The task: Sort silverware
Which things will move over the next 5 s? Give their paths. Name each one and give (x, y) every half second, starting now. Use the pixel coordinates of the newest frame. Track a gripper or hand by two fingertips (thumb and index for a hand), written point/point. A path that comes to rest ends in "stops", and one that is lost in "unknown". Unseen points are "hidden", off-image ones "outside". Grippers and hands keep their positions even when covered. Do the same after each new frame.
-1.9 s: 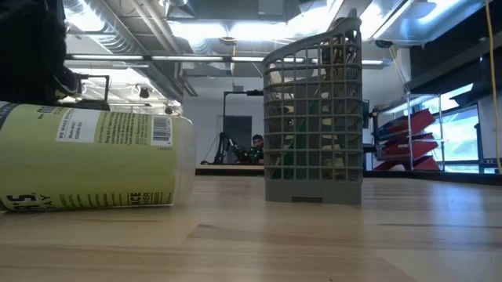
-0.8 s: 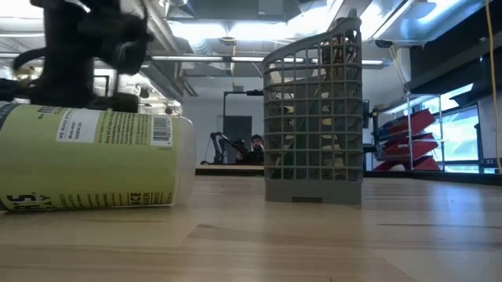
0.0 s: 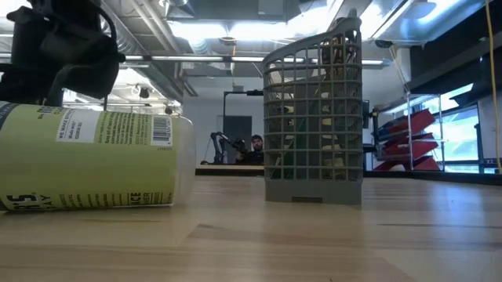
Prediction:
green-handled gold utensil: hidden hidden hidden hidden hidden hidden hidden hidden hidden (299, 6) (301, 45)
robot's left gripper: (35, 173)/(18, 171) (24, 184)/(6, 182) (21, 189)/(11, 188) (26, 187)/(24, 187) (38, 188)/(36, 188) (82, 179)/(80, 179) (111, 158)/(111, 158) (139, 129)/(139, 129) outside outside outside

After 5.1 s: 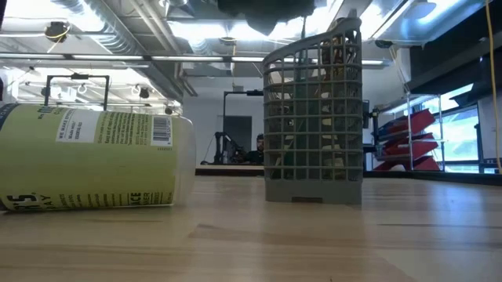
green-handled gold utensil: (302, 53) (303, 91) (302, 107) stops
robot's left gripper: (309, 6)/(309, 6) (304, 21)/(301, 18) (313, 11)/(307, 2) (188, 60)/(182, 57) (28, 135)/(26, 138) outside outside outside outside outside (18, 195)/(18, 195)

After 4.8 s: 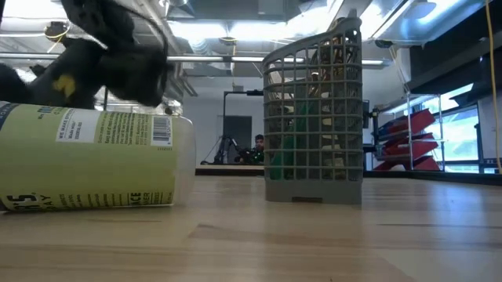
large green-handled gold spoon: hidden hidden hidden hidden hidden hidden (165, 81) hidden hidden hidden (325, 5)
robot's left gripper: outside (64, 179)/(64, 179) (102, 147)/(102, 147) (110, 151)/(107, 152) (110, 175)/(94, 175) (107, 187)/(97, 186) (127, 156)/(127, 156) outside outside outside outside

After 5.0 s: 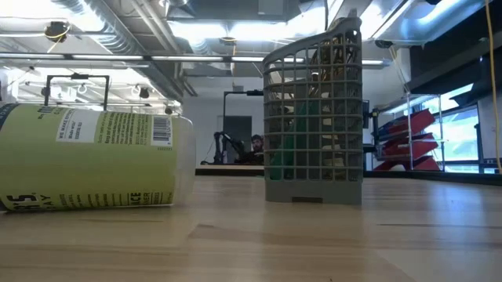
large green-handled gold spoon: (325, 5) (324, 5) (326, 5) (325, 5) (325, 5) (320, 6) (312, 14) (304, 27) (299, 43) (300, 68) (300, 92)
robot's left gripper: outside outside outside outside outside outside outside outside outside outside (221, 58)/(219, 58)
robot's right gripper: outside outside outside outside outside outside outside outside outside outside (388, 126)/(388, 125)

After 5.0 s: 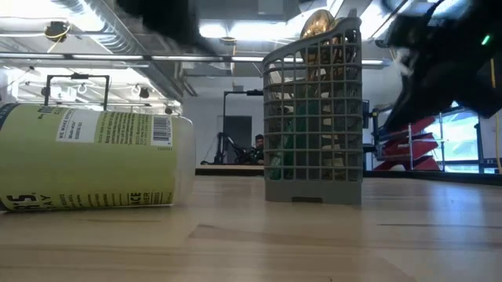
gray cutlery basket: (313, 115) (313, 115) (402, 123) (421, 125) (441, 127) stops
green-handled gold utensil: (302, 108) (302, 108) (412, 108) (431, 109) (450, 110) (450, 110) (450, 110) (450, 110) (450, 110) (450, 110) hidden
large green-handled gold spoon: (300, 92) (300, 92) (411, 88) (431, 90) (452, 92) (452, 92) (452, 92) (452, 92) (452, 92) (452, 92) hidden
human hand: outside outside outside outside outside outside outside (307, 81)/(51, 11) (287, 120)/(35, 20) (264, 150)/(35, 26) (353, 170)/(163, 76)
robot's left gripper: (221, 58)/(219, 58) (246, 135)/(246, 135) (353, 163)/(353, 163) (390, 147)/(390, 147) (305, 116)/(305, 116) (277, 123)/(274, 126) (295, 148)/(287, 153) (283, 165)/(276, 169) (281, 170)/(276, 172) (279, 169)/(276, 170) (289, 163)/(293, 160)
robot's right gripper: (388, 126)/(388, 125) (390, 122)/(390, 122) (445, 59)/(445, 59) outside outside outside outside outside outside outside outside

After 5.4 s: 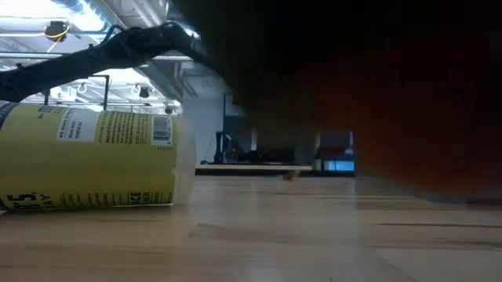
green-handled gold spoon: (282, 175) (282, 175) (282, 175) (282, 175) (282, 175) (282, 175) (282, 175) (282, 175) (281, 175) (286, 153) (335, 78)
robot's left gripper: (291, 163)/(293, 161) (286, 169)/(286, 169) (295, 156)/(295, 156) (278, 42)/(278, 42) (241, 32)/(241, 32) (218, 33)/(218, 33) (213, 36)/(213, 36) (213, 34)/(213, 34) (213, 36)/(213, 36) (213, 34)/(213, 34) (213, 25)/(213, 25)
robot's right gripper: outside outside outside outside (264, 20)/(270, 26) (246, 143)/(256, 146) (269, 162)/(282, 163) (277, 179)/(290, 179) (277, 179)/(278, 179) (280, 160)/(280, 160) (324, 77)/(324, 77)

